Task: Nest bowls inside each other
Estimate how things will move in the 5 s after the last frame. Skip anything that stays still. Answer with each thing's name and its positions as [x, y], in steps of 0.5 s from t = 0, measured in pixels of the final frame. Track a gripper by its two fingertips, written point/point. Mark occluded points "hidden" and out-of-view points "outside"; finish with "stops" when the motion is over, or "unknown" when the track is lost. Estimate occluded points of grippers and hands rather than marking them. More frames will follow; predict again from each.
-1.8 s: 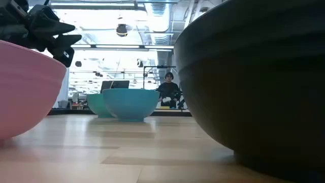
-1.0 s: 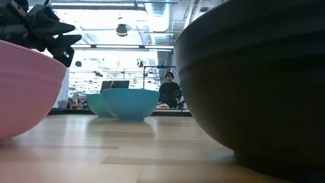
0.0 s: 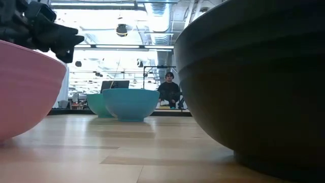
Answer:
robot's left gripper: [84, 39]/[79, 34] [89, 18]/[87, 12] outside outside outside outside outside outside outside stops
robot's right gripper: [265, 51]/[263, 55] [261, 25]/[260, 30] outside outside outside outside outside [253, 45]/[253, 46] [241, 79]/[241, 79] [251, 105]/[249, 103] [243, 90]/[241, 89]

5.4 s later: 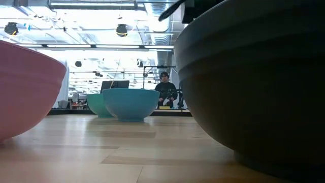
light blue bowl: [131, 104] [131, 104] [131, 104] [131, 104] [131, 104] [131, 104] [131, 104] [131, 104] [138, 104] [148, 104] [148, 104]
black bowl: hidden hidden hidden hidden hidden hidden hidden hidden [138, 83] [148, 92] [149, 93]
robot's right gripper: [229, 88]/[227, 90] [234, 99]/[232, 98] [254, 90]/[249, 87] [267, 106]/[262, 101] [252, 114]/[252, 114] [208, 57]/[208, 57] [176, 46]/[177, 47] [126, 54]/[126, 55] [126, 83]/[128, 84] [125, 83]/[129, 85] [129, 55]/[131, 57]

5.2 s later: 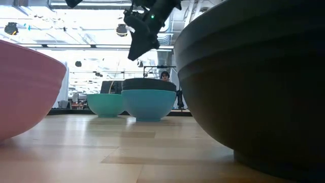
dark teal bowl: hidden hidden hidden hidden hidden hidden hidden hidden hidden [193, 43] [160, 53]
robot's left gripper: outside [93, 2]/outside [94, 2]/outside [95, 2]/outside outside outside outside outside outside outside outside
robot's right gripper: [128, 59]/[131, 61] [142, 54]/[146, 54] [189, 63]/[191, 64] [220, 91]/[221, 90] [224, 92]/[226, 91] [213, 97]/[216, 95] [220, 100]/[224, 98] [220, 113]/[223, 111] [220, 99]/[220, 99] [181, 41]/[181, 41] [149, 58]/[149, 58]

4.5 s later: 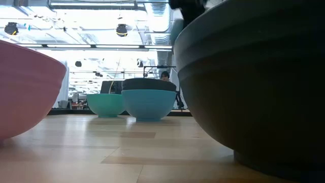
light blue bowl: [149, 104] [149, 104] [151, 104] [156, 105] stops
black bowl: [149, 94] [149, 94] [151, 94] [156, 96] stops
dark teal bowl: [193, 43] [160, 53] [153, 74] [156, 81] [158, 90] stops
robot's left gripper: outside outside outside outside outside [75, 2]/outside [24, 14]/[20, 1] [13, 44]/[5, 35] [15, 60]/[8, 54] [41, 67]/[36, 64] [32, 67]/[23, 64]
robot's right gripper: [181, 41]/[181, 41] [149, 58]/[149, 58] [147, 79]/[149, 80] [160, 91]/[164, 92] [158, 72]/[162, 73] [164, 16]/[166, 22] outside [179, 5]/[179, 11] [175, 29]/[175, 34] [171, 26]/[171, 31] [168, 25]/[169, 30]

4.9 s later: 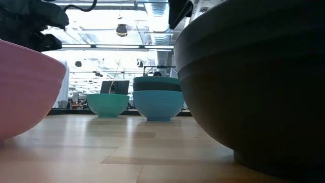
orange bowl: hidden hidden hidden hidden hidden [61, 84] [136, 43] [154, 49] [157, 67] [160, 85] [162, 85]
robot's left gripper: [32, 67]/[23, 64] [16, 80]/[5, 77] [10, 91]/outside [27, 96]/[18, 94] [31, 96]/[24, 95] [77, 69]/[76, 69] [136, 39]/[136, 39] [150, 56]/[150, 56] [151, 62]/[151, 62] [149, 79]/[149, 79] [155, 79]/[158, 76]
robot's right gripper: [168, 26]/[170, 30] [167, 25]/[169, 30] [164, 24]/[166, 29] [164, 24]/[165, 29] [164, 24]/[166, 29] [175, 29]/[178, 31] outside/[199, 3] outside outside [218, 3]/[218, 12] [218, 6]/[217, 14]

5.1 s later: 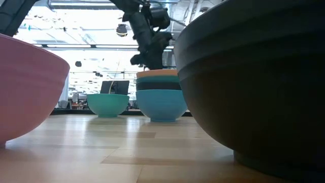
light blue bowl: [162, 105] [162, 105] [162, 105] [162, 105] [162, 105] [162, 105] [162, 105] [162, 104] [164, 104] [169, 105] [173, 105]
black bowl: [162, 97] [162, 97] [162, 97] [162, 97] [162, 97] [162, 97] [162, 97] [162, 95] [164, 95] [169, 96] [173, 96]
dark teal bowl: [162, 90] [162, 90] [162, 90] [162, 90] [162, 90] [162, 90] [162, 90] [162, 89] [164, 89] [169, 89] [173, 89]
orange bowl: [162, 84] [162, 84] [162, 84] [162, 84] [162, 84] [162, 84] [162, 84] [161, 80] [164, 79] [169, 80] [173, 81]
mint green bowl: [108, 105] [108, 105] [108, 105] [108, 105] [109, 105] [111, 101] [132, 57] [147, 55] [159, 68] [166, 68] [171, 66]
robot's left gripper: [158, 73]/[161, 70] [127, 70]/[129, 68] [118, 84]/[120, 83] [116, 95]/[119, 95] [123, 100]/[125, 100] [120, 100]/[120, 100] [143, 43]/[143, 43] [159, 50]/[159, 50] [176, 64]/[176, 64] [181, 62]/[184, 59] [185, 25]/[187, 20]
robot's right gripper: [216, 9]/[217, 16] outside/[213, 4] [198, 11]/[200, 17] [195, 12]/[198, 18] [196, 10]/[198, 16] [196, 9]/[199, 15] [214, 6]/[215, 13] outside/[227, 5] outside/[227, 4] outside/[227, 6] outside/[229, 7]

